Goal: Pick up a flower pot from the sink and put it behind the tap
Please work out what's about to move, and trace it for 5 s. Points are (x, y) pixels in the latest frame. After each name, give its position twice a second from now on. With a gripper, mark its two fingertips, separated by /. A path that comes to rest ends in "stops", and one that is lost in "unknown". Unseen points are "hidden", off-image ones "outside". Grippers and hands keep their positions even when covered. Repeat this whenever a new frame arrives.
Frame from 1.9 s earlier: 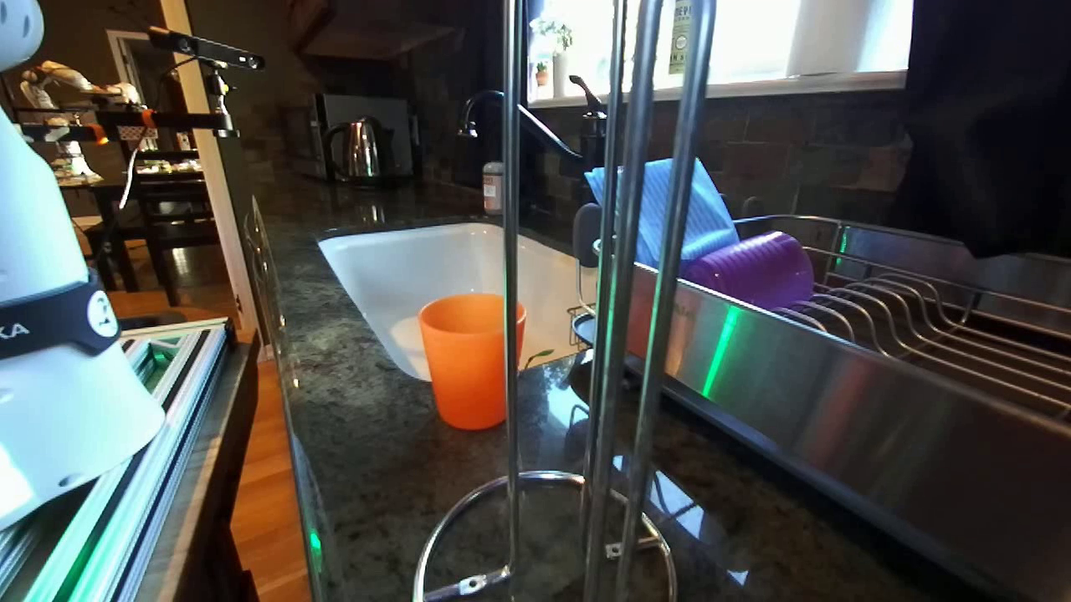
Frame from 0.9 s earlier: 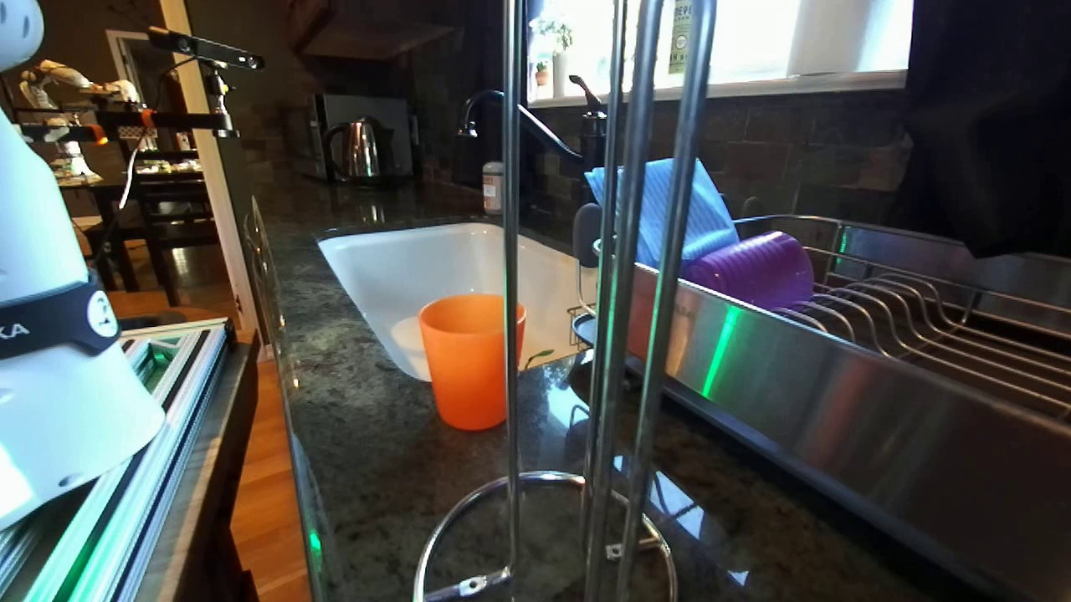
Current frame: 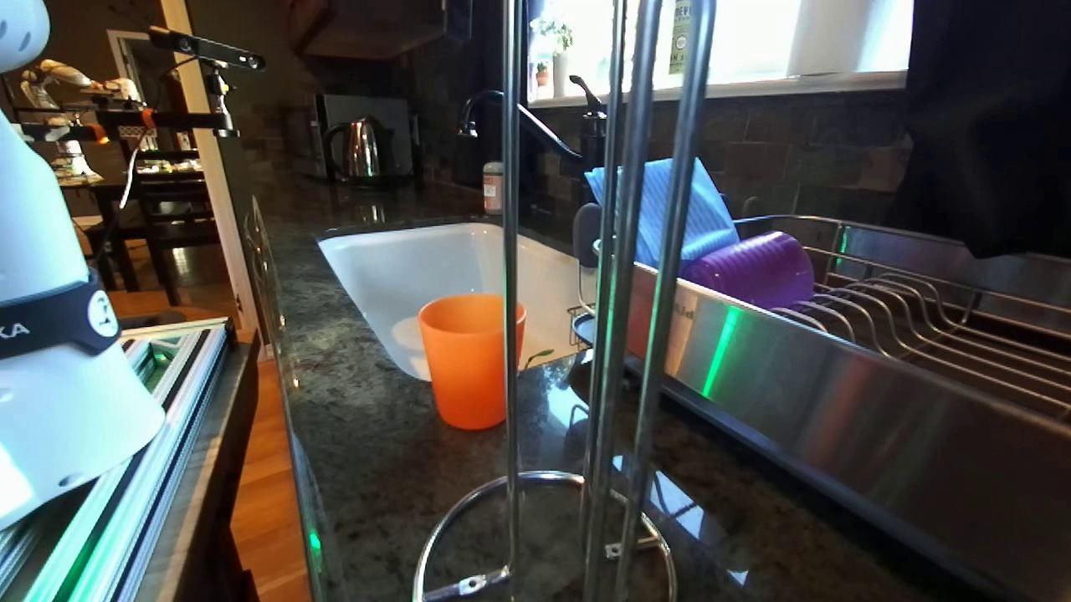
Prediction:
gripper: outside/(465, 31) outside/(483, 37) (554, 112)/(516, 137) (504, 215)/(484, 217) (485, 271)/(472, 257) (510, 287)/(496, 270) (534, 336)/(522, 310) (523, 355)/(518, 327) (493, 378)/(498, 349) (490, 400)/(496, 373) (493, 410)/(496, 396)

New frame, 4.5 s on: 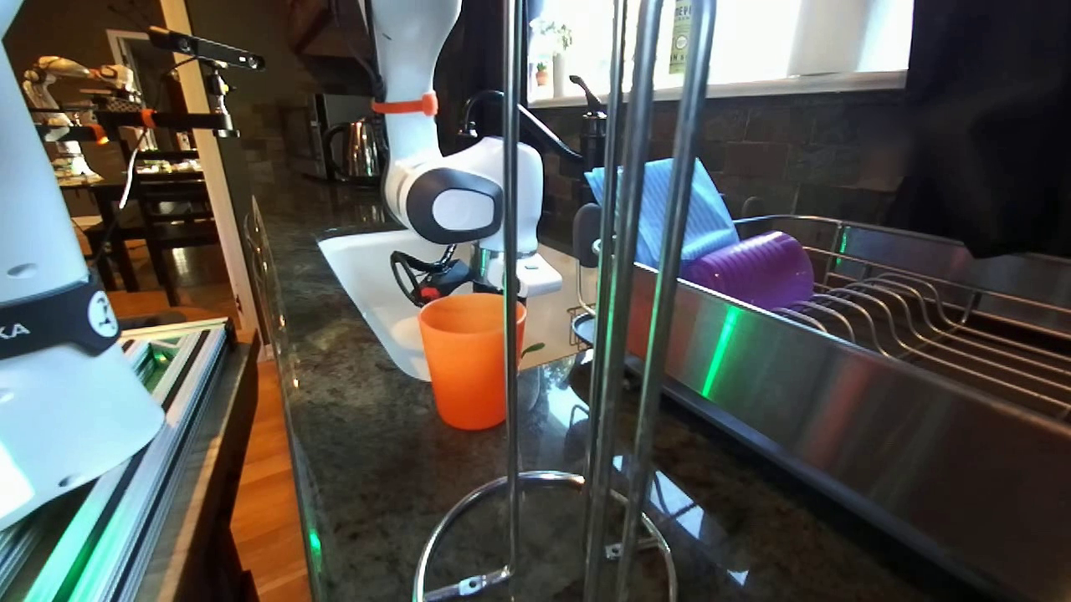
green plant in white pot: (502, 385) (502, 385) (500, 378) (496, 354) (491, 319) (492, 267) (510, 191) (524, 145) (557, 132) (611, 115) (617, 140)
gripper: (490, 401)/(496, 374) (494, 410)/(496, 397) (502, 394)/(502, 394) (488, 360)/(488, 360) (476, 331)/(476, 331) (484, 281)/(484, 281) (485, 202)/(485, 202) (493, 167)/(493, 167) (510, 159)/(510, 159) (591, 116)/(591, 116) (592, 150)/(592, 150)

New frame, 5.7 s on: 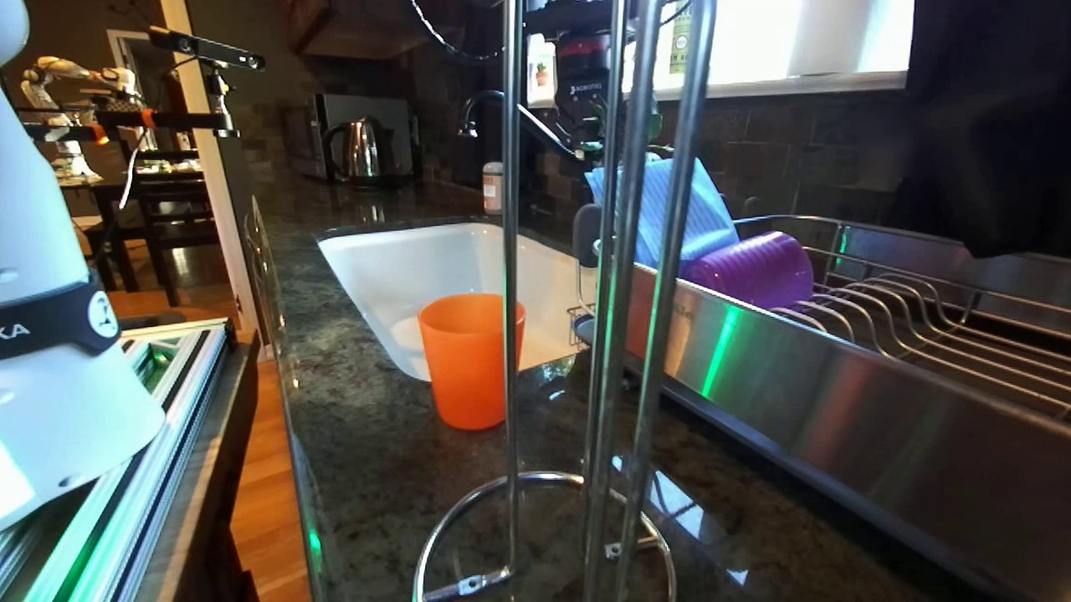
green plant in white pot: (626, 176) (622, 193) (645, 205) (658, 208) (659, 209) (661, 212) stops
gripper: (594, 177)/(594, 177) (576, 197)/(576, 197) (625, 205)/(625, 205) (640, 214)/(640, 214) (650, 209)/(650, 209) (670, 225)/(670, 225) (692, 221)/(692, 221) (701, 219)/(699, 220) (714, 211)/(676, 226) (689, 175)/(634, 202) (644, 149)/(595, 182)

